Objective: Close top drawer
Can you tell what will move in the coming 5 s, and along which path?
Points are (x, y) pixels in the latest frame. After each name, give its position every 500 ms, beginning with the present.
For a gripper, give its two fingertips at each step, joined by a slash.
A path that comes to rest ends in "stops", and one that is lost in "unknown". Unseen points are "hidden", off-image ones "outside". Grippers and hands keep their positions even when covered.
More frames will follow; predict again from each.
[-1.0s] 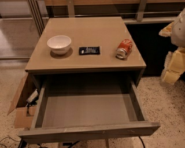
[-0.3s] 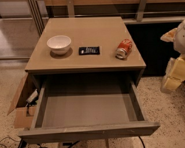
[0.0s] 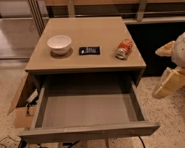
gray wooden drawer: (89, 109) (89, 109) (89, 109) (89, 109) (89, 109) (89, 109) (89, 109) (89, 109) (89, 109) (89, 102) (89, 96)
robot gripper with yellow fingers: (156, 53)/(153, 95) (141, 88)/(140, 104) (137, 117)/(138, 121) (136, 118)/(137, 122) (132, 123)/(132, 126) (126, 129)/(126, 132) (123, 133)/(123, 135) (122, 134)/(122, 136) (122, 134)/(122, 136) (126, 120)/(118, 140) (121, 111)/(115, 125)

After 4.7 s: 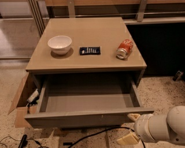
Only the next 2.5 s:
gray wooden drawer: (89, 99) (89, 94) (88, 88) (88, 86) (88, 84) (88, 84)
robot gripper with yellow fingers: (128, 115)/(117, 141) (118, 109)/(115, 117) (113, 101)/(112, 103) (113, 101)/(112, 103) (112, 97)/(110, 102) (112, 93)/(108, 101)

